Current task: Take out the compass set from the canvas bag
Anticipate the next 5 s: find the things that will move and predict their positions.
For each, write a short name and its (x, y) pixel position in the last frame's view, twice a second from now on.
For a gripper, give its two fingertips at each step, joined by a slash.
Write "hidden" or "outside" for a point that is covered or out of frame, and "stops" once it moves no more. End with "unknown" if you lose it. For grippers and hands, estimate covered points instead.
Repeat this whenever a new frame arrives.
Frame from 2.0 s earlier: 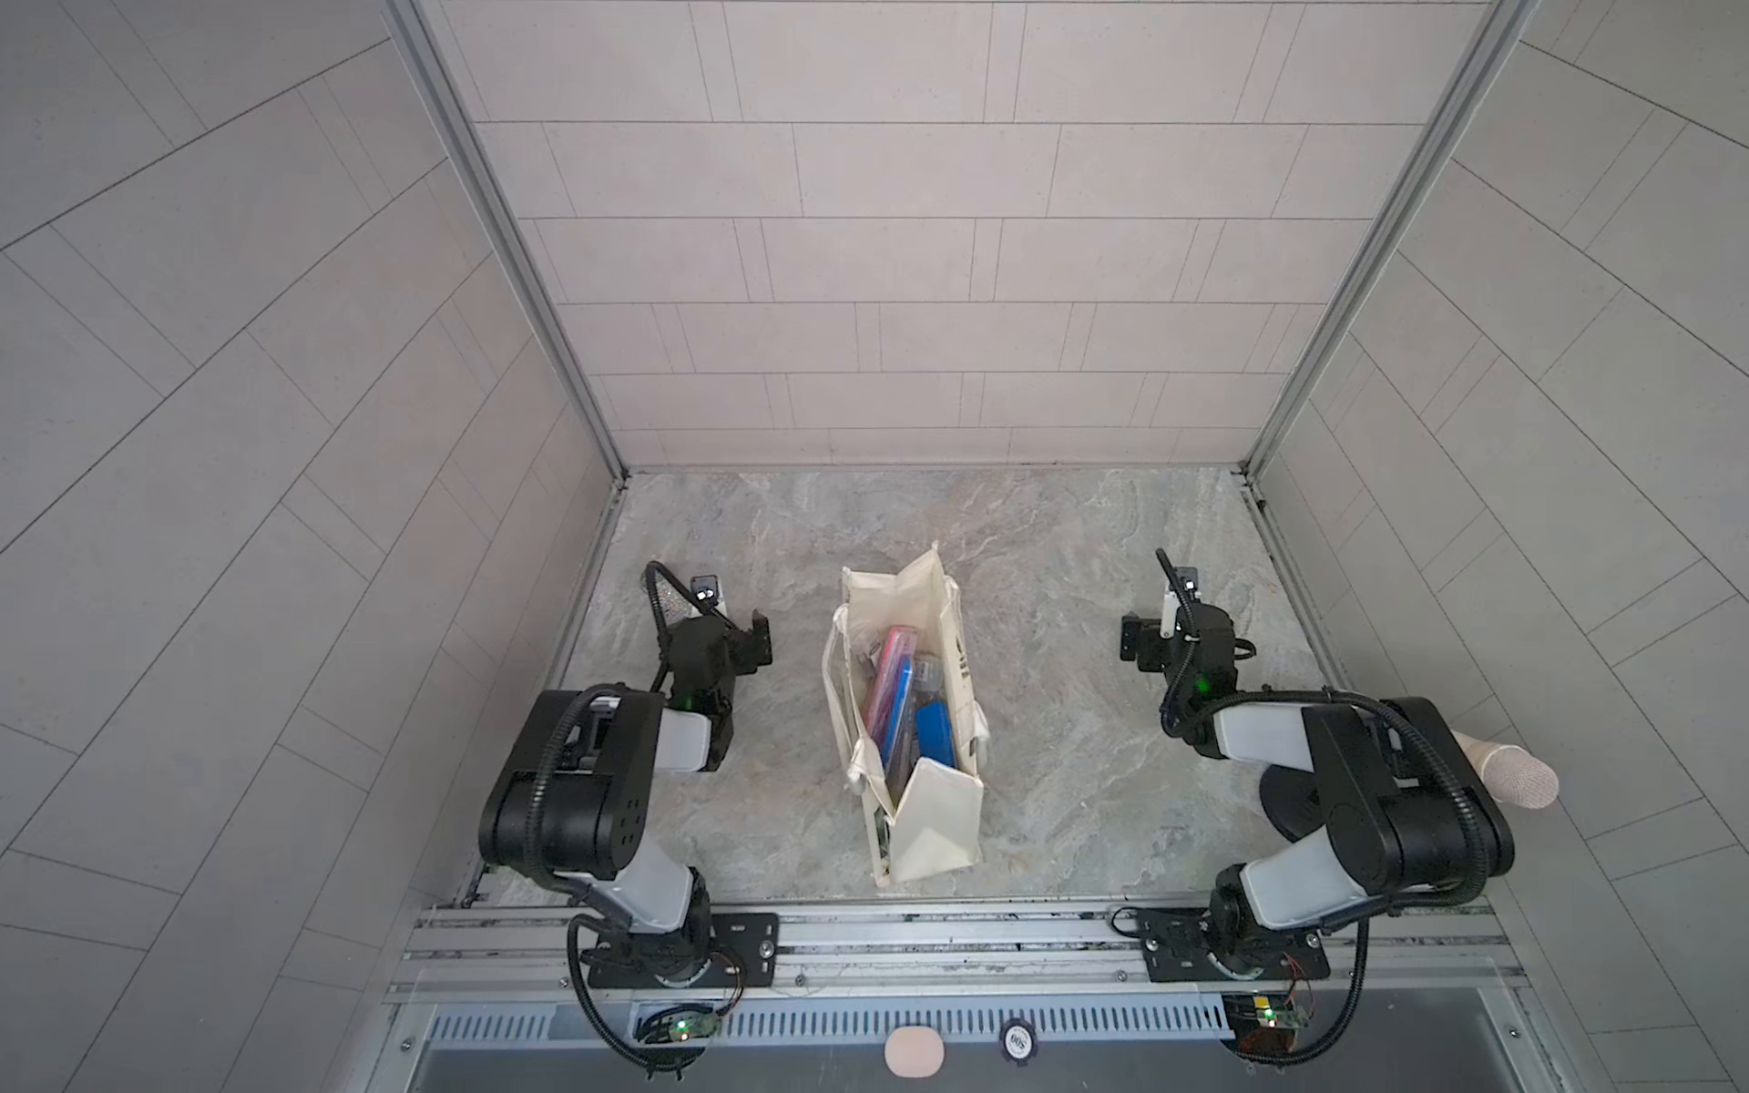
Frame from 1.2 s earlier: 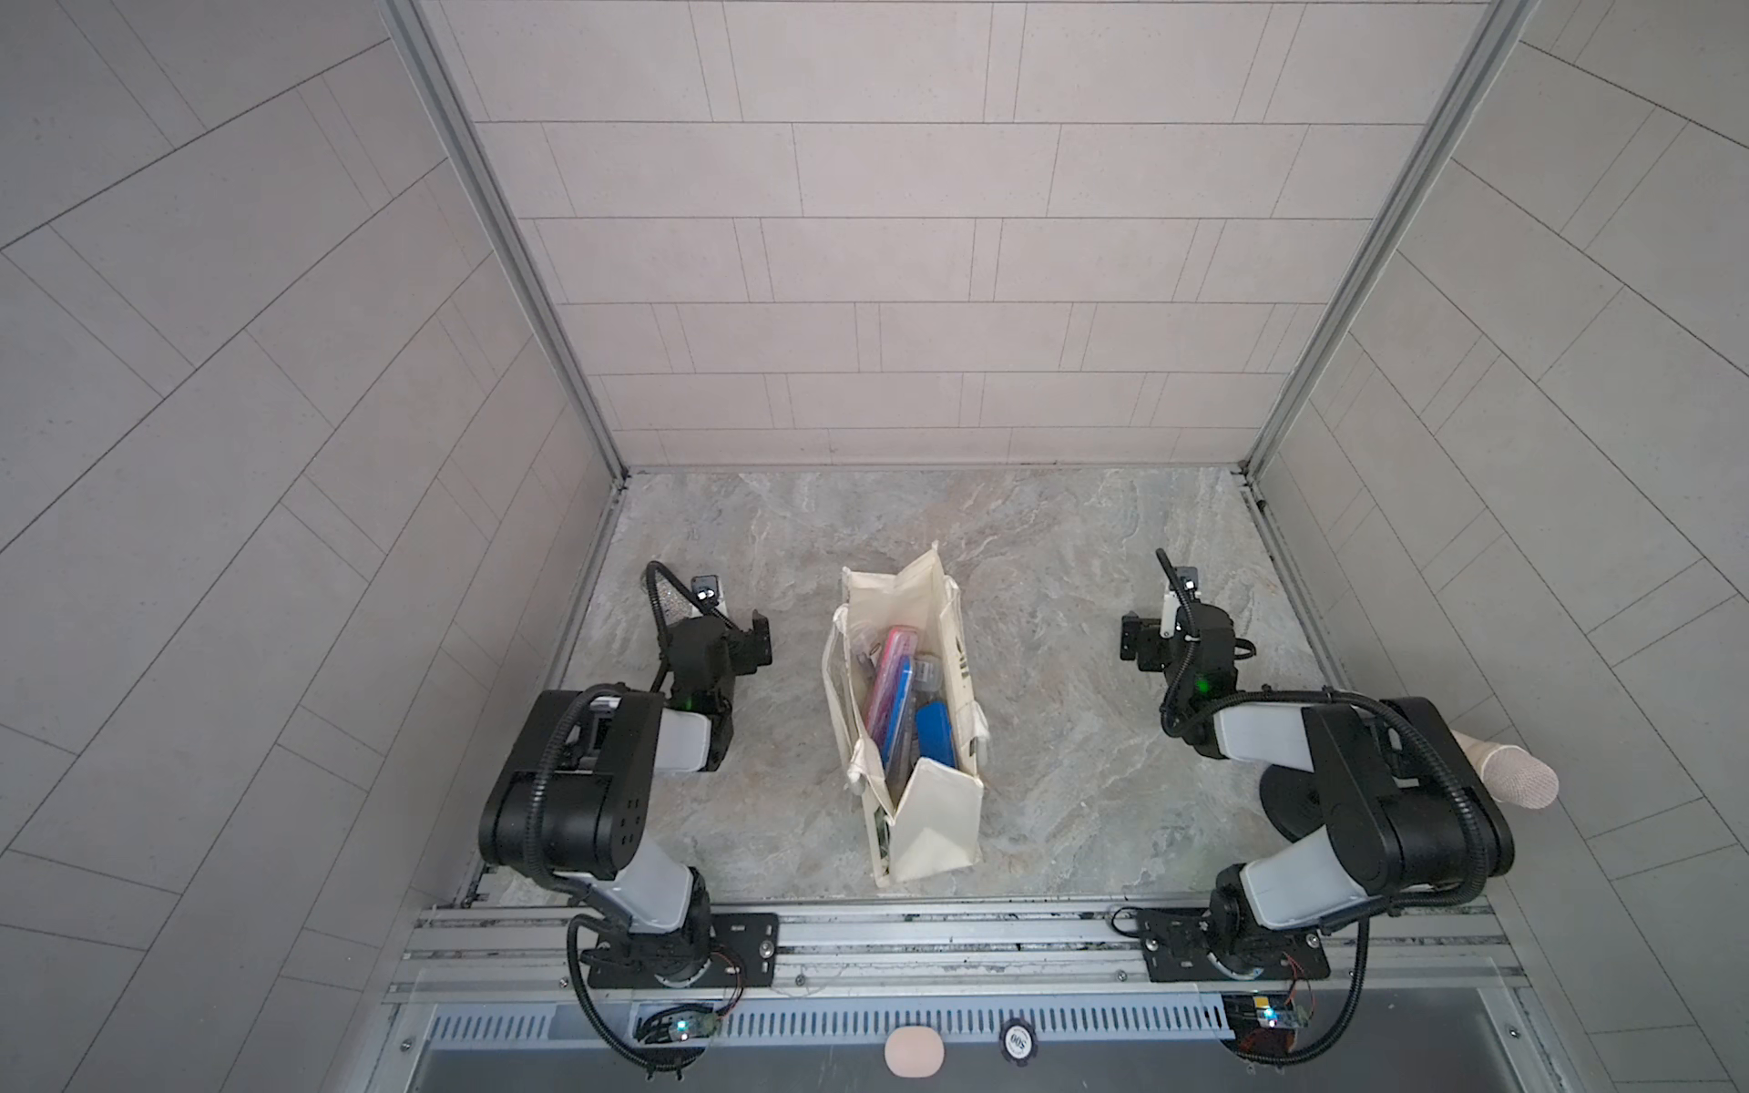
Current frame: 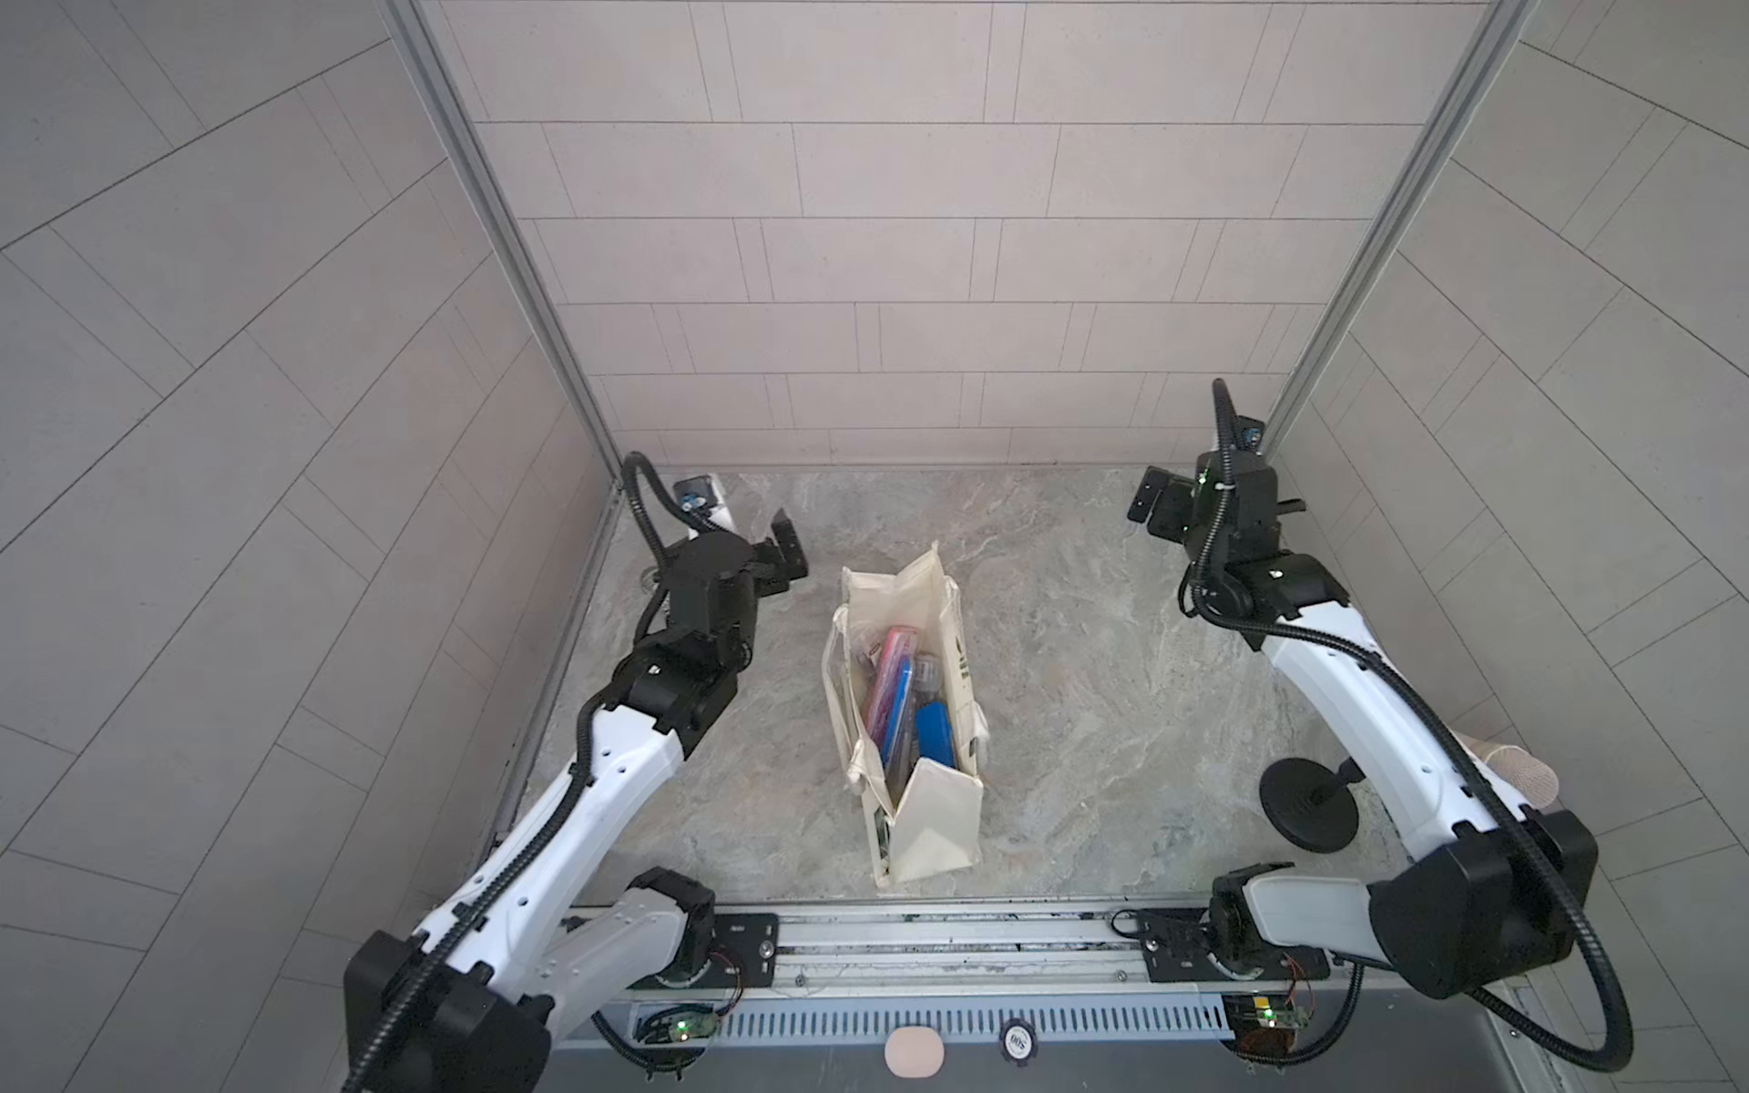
cream canvas bag: (907, 716) (907, 716) (907, 716) (909, 716) (905, 714) (889, 696) (878, 664) (875, 663) (876, 688) (877, 713) (882, 716)
pink compass case: (888, 683) (888, 683) (888, 683) (888, 683) (885, 676) (883, 644) (881, 607) (888, 602) (902, 620) (915, 639) (915, 655)
blue plastic case: (932, 735) (932, 735) (932, 735) (932, 735) (927, 732) (893, 713) (868, 682) (873, 671) (893, 679) (913, 686) (905, 703)
left gripper: (776, 522)/(784, 511) (799, 608)/(807, 588) (838, 646)/(848, 629) (859, 664)/(870, 654) (848, 661)/(856, 656) (853, 622)/(863, 621) (859, 584)/(870, 584) (872, 585)/(882, 585) (889, 614)/(900, 614) (907, 642)/(918, 642) (900, 642)/(911, 642)
right gripper: (1134, 503)/(1150, 467) (1034, 633)/(1030, 613) (983, 657)/(975, 642) (976, 657)/(967, 644) (984, 659)/(976, 645) (988, 659)/(980, 645) (988, 667)/(979, 653) (980, 685)/(971, 672) (970, 708)/(960, 694) (959, 730)/(948, 716) (967, 730)/(957, 716)

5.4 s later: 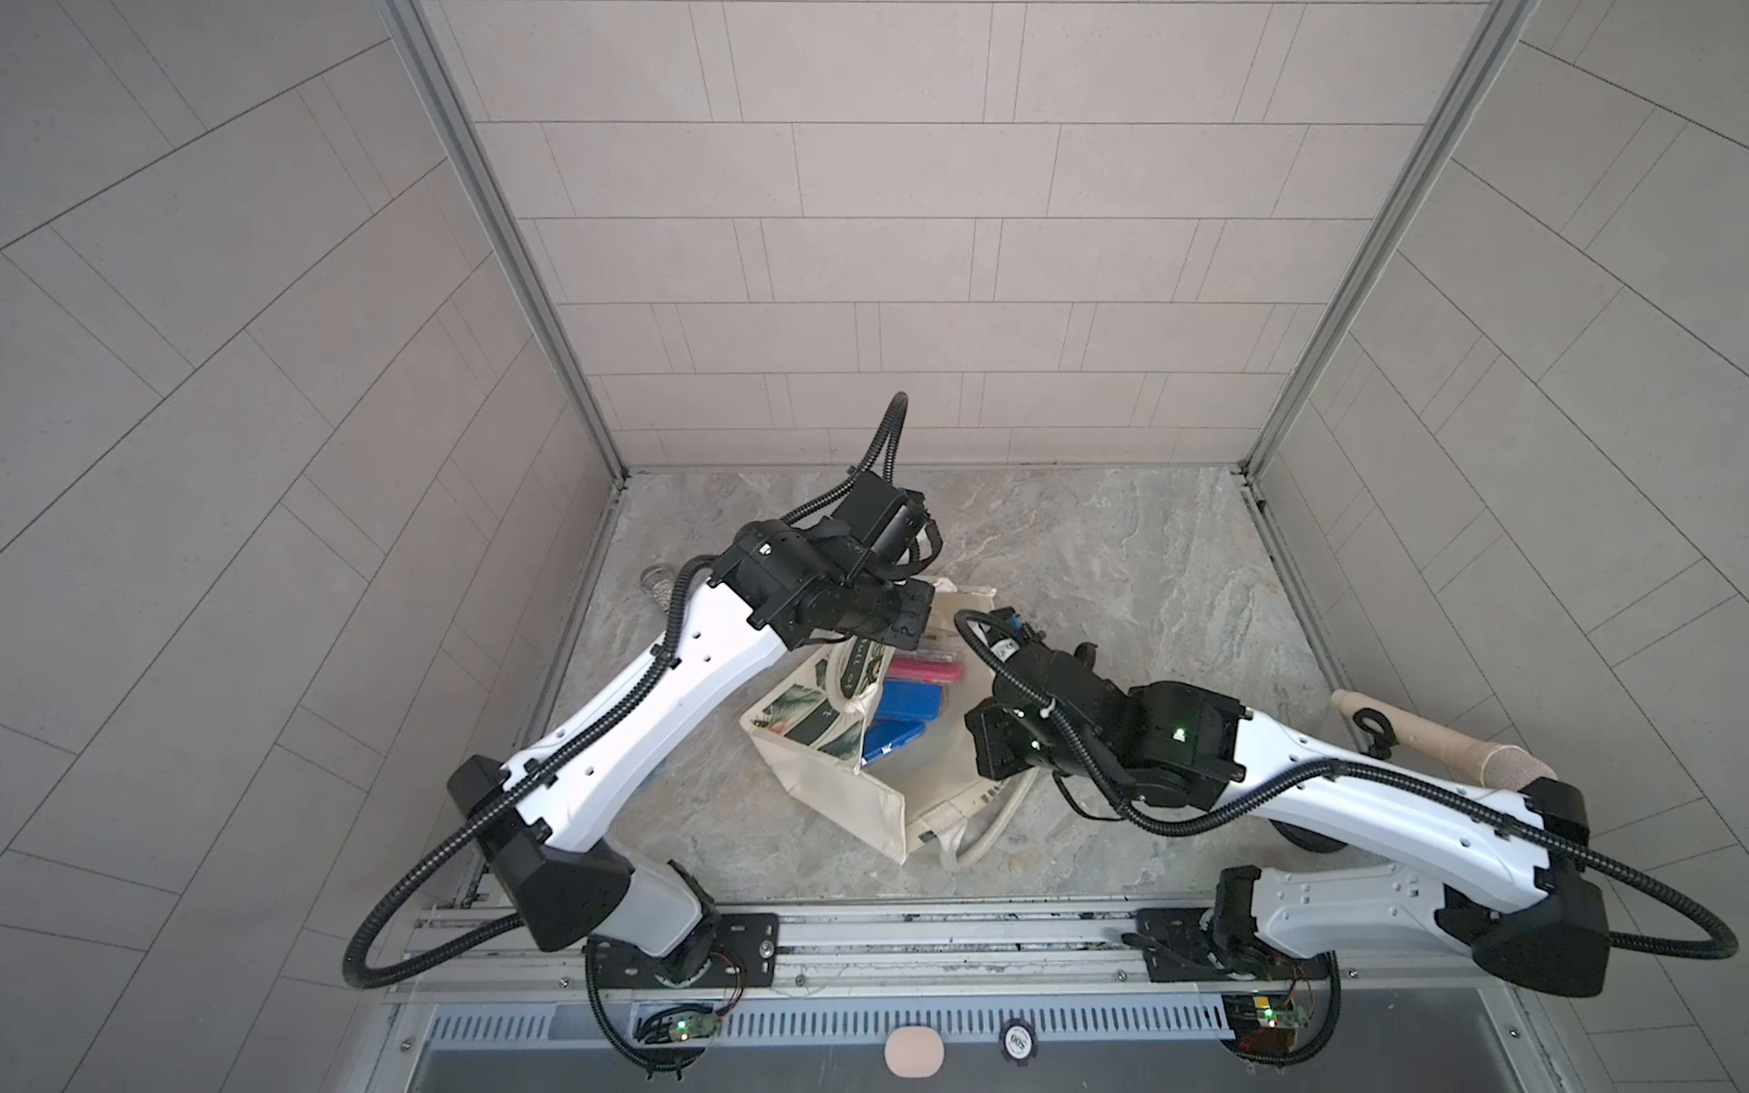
right gripper: (973, 730)/(965, 716) (961, 714)/(954, 701) (942, 705)/(939, 686) (922, 696)/(922, 672) (898, 688)/(898, 664) (885, 680)/(885, 658) (873, 676)/(873, 654) (886, 682)/(886, 659) (910, 692)/(910, 668) (935, 702)/(935, 677) (925, 696)/(925, 673)

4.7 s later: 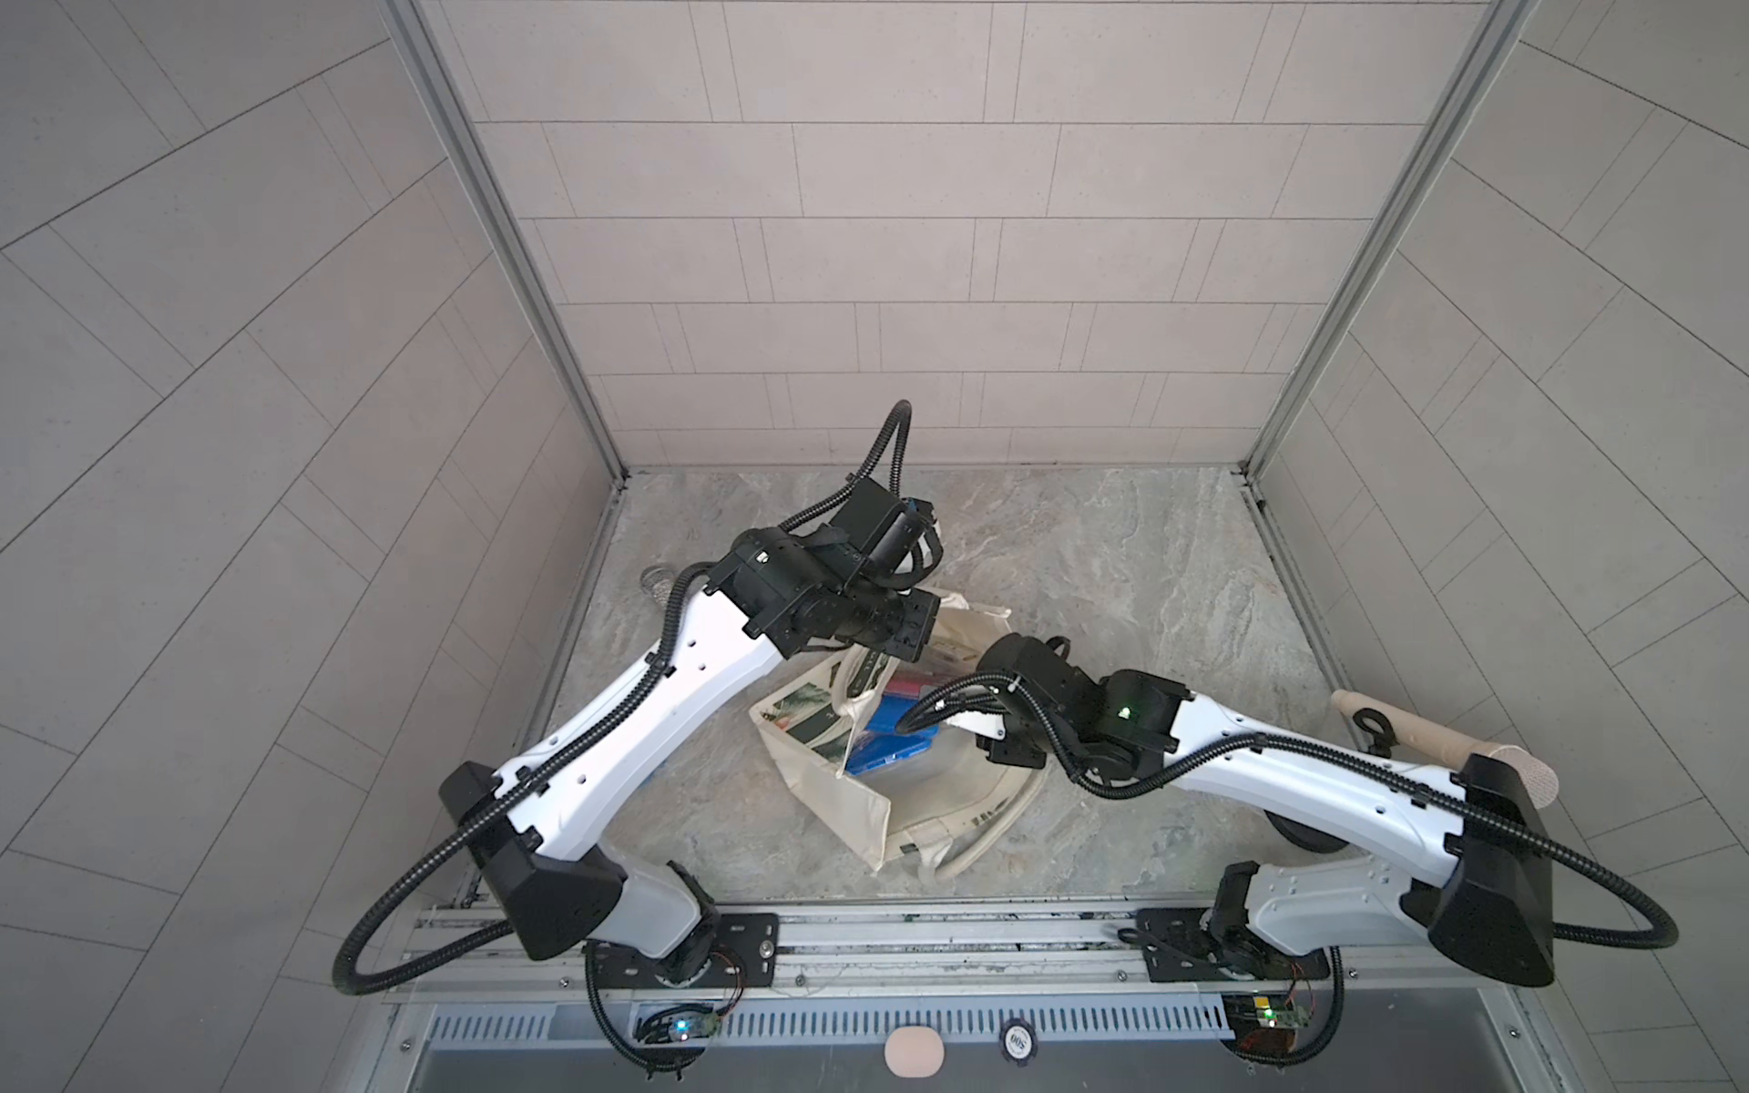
pink compass case: (921, 686) (916, 679) (913, 678) (915, 679) (918, 681) (918, 683) hidden (921, 664) (956, 670) (995, 661) (1048, 593)
right gripper: (943, 705)/(943, 680) (915, 691)/(915, 669) (901, 684)/(901, 667) (916, 686)/(916, 668) (942, 694)/(942, 671) (921, 694)/(921, 673) (906, 680)/(906, 667) (932, 675)/(935, 664) (980, 686)/(985, 675) (1029, 682)/(1035, 671) (1073, 626)/(1082, 615)

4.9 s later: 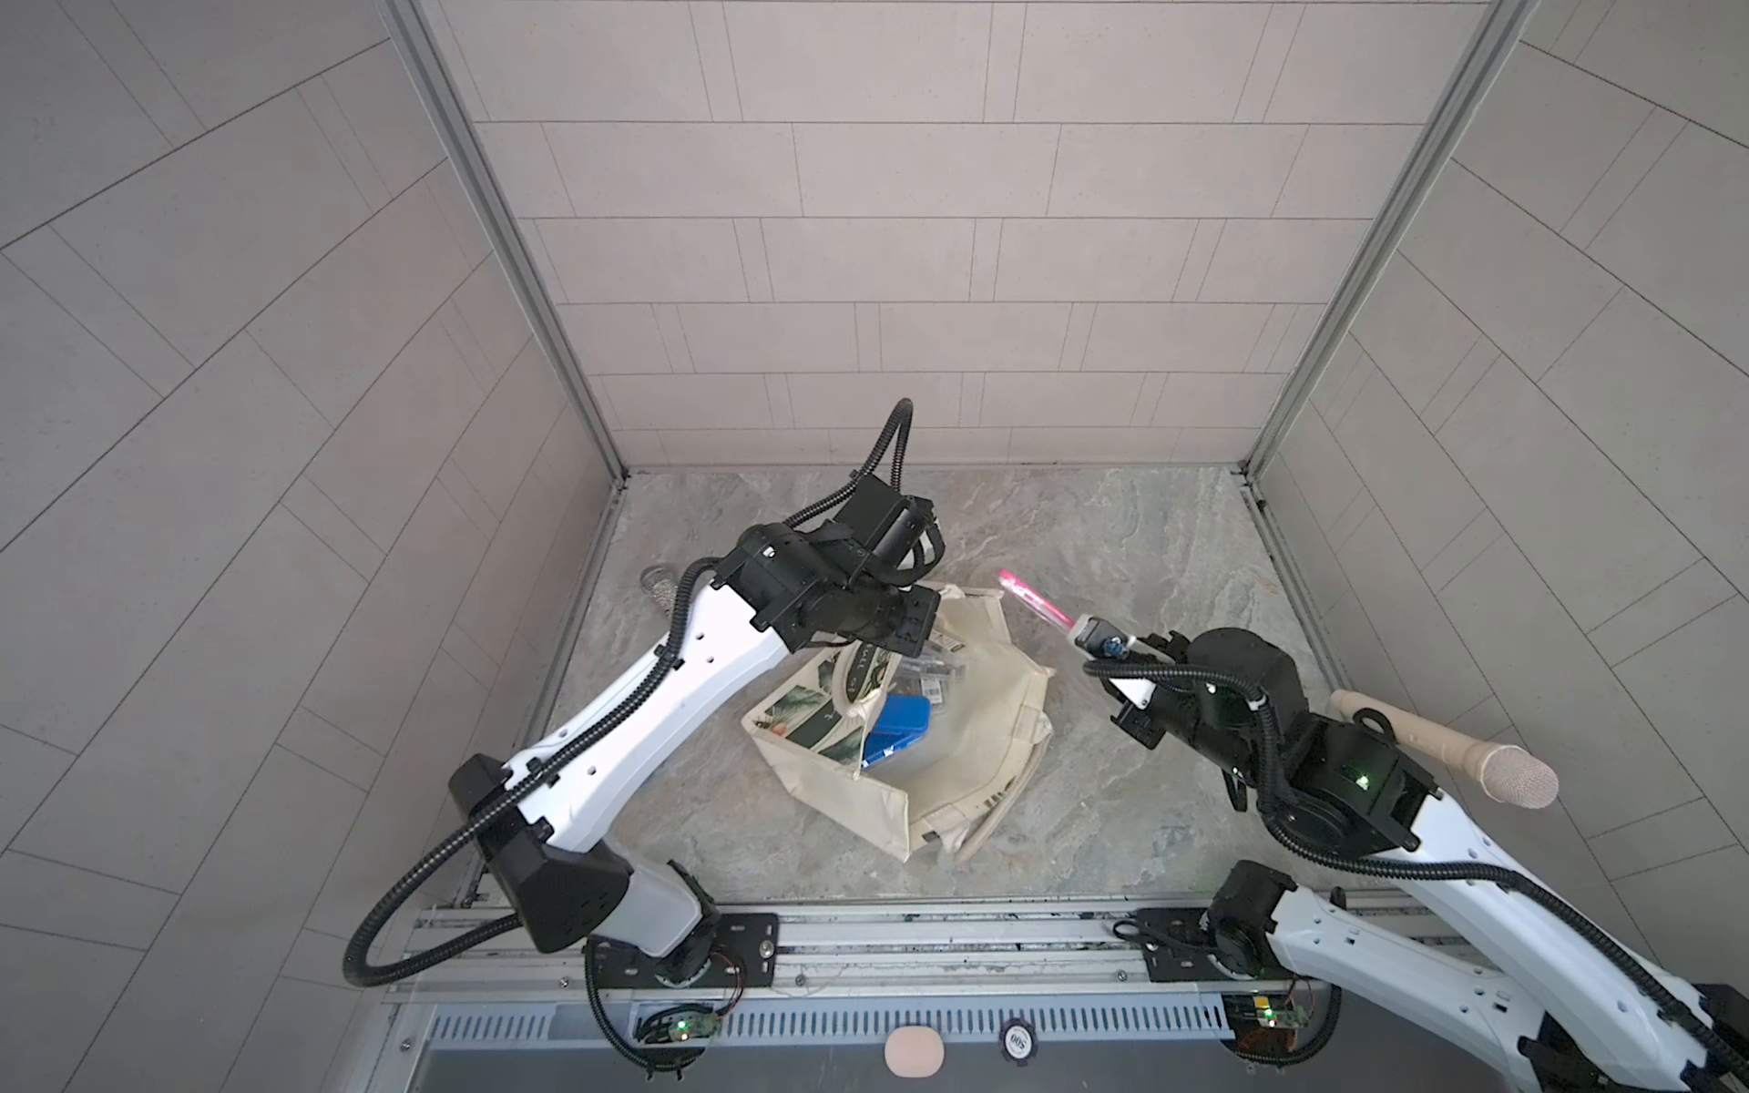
pink compass case: (1039, 604) (1085, 549) (1073, 569) (1068, 588) (1068, 607) stops
right gripper: (1066, 634)/(1074, 623) (1104, 593)/(1115, 585) (1083, 605)/(1093, 596) (1075, 613)/(1086, 603) (1076, 619)/(1087, 606) (1077, 620)/(1088, 607) (1066, 641)/(1078, 627) (1055, 661)/(1068, 648) (1040, 679)/(1053, 665) (1006, 688)/(1015, 670) (971, 697)/(977, 675)

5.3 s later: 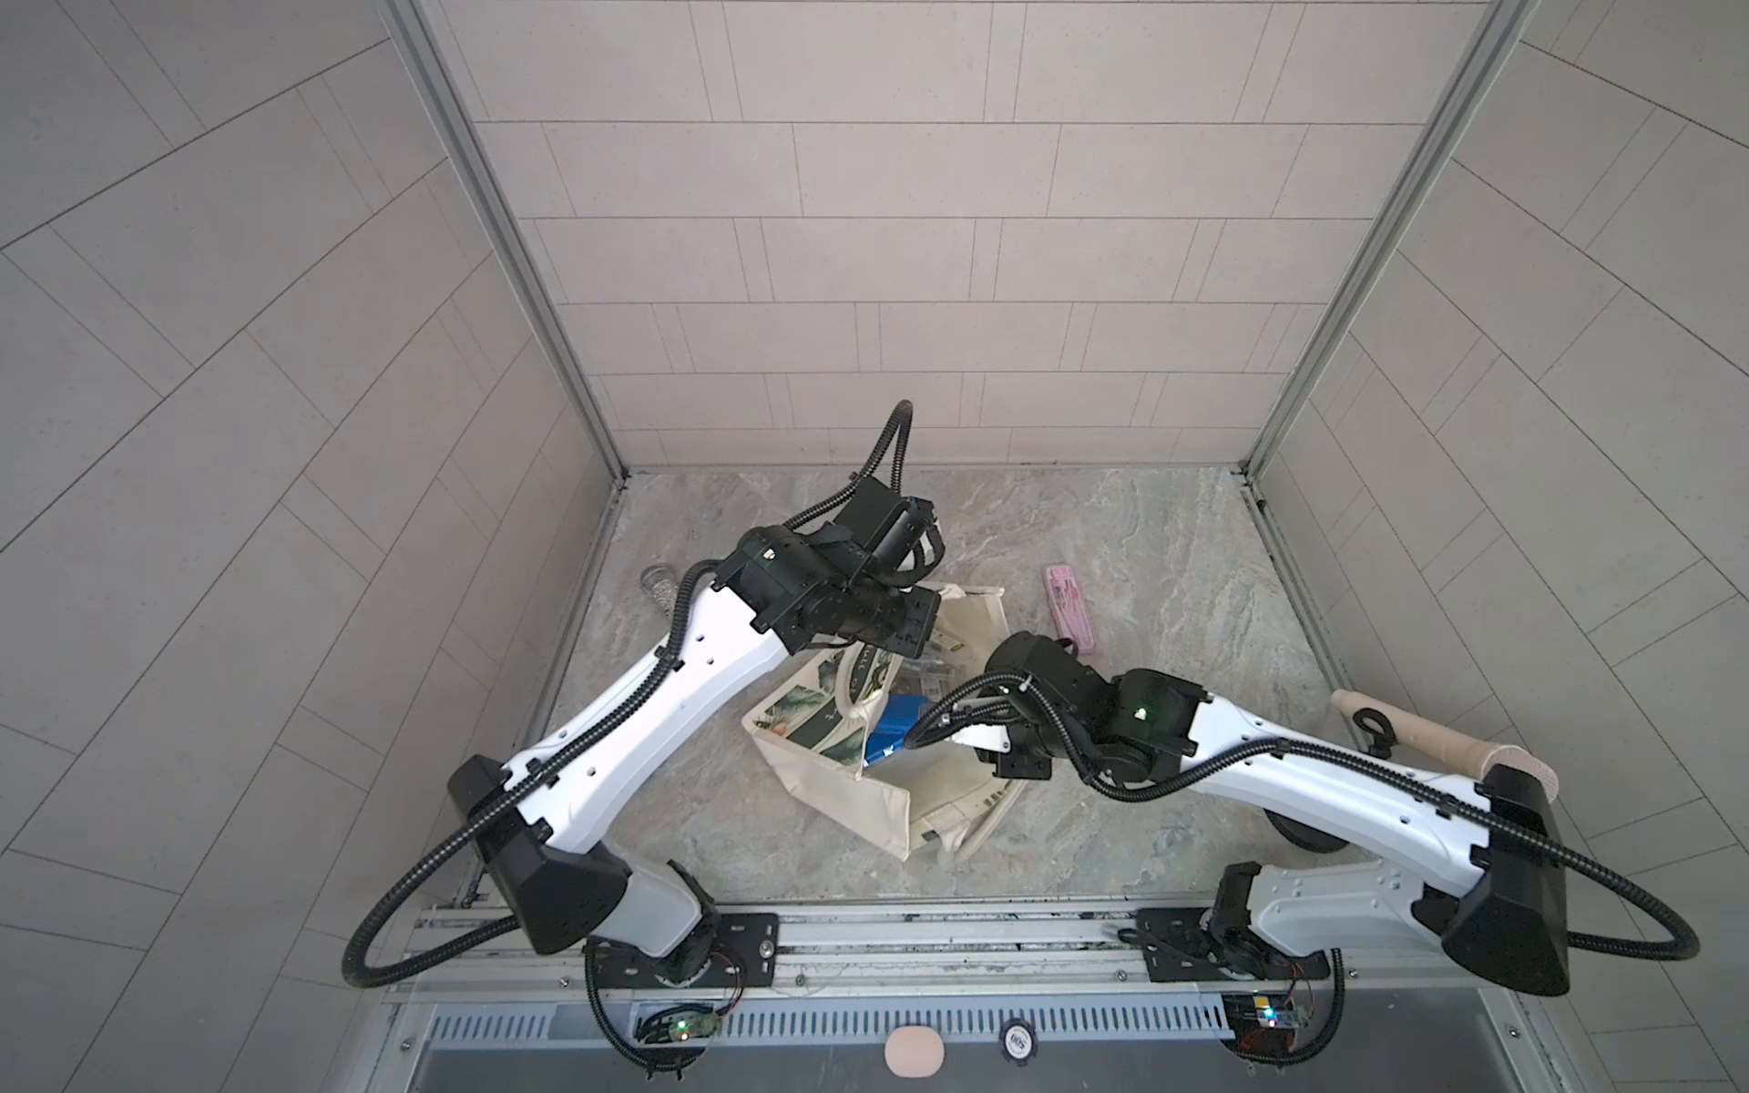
right gripper: (951, 702)/(954, 678) (914, 689)/(917, 664) (888, 678)/(891, 656) (874, 669)/(877, 650) (880, 666)/(883, 646) (891, 662)/(894, 643) (880, 663)/(883, 644) (866, 663)/(868, 645) (871, 664)/(873, 647) (906, 673)/(908, 652) (884, 665)/(887, 646)

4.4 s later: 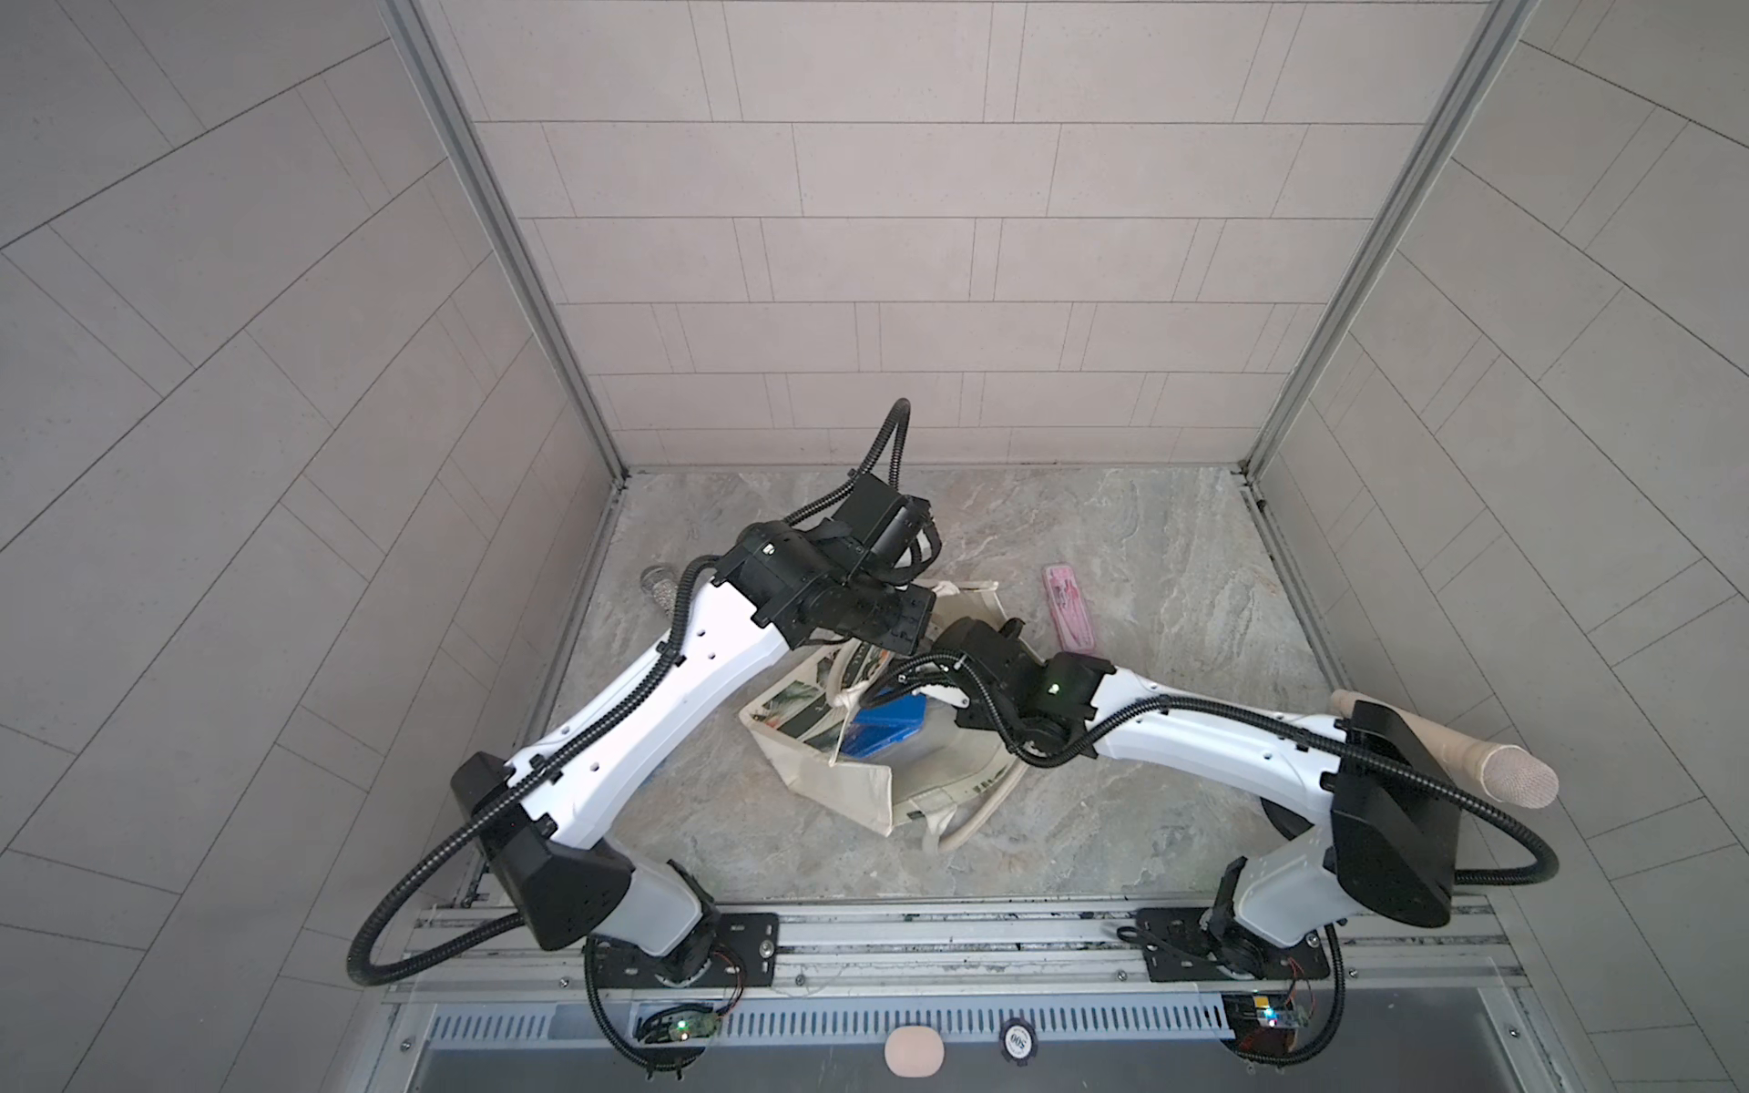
clear compass case: hidden hidden hidden hidden hidden (940, 653) (979, 661) (1018, 660) (1047, 630) (1096, 608) (1129, 606)
right gripper: (910, 675)/(913, 653) (888, 667)/(891, 647) (867, 659)/(870, 642) (858, 655)/(861, 641) (874, 655)/(877, 644) (941, 664)/(946, 653) (1000, 678)/(1005, 667) (1042, 681)/(1047, 670) (1071, 659)/(1079, 650) (1118, 638)/(1126, 632) (1142, 636)/(1152, 631)

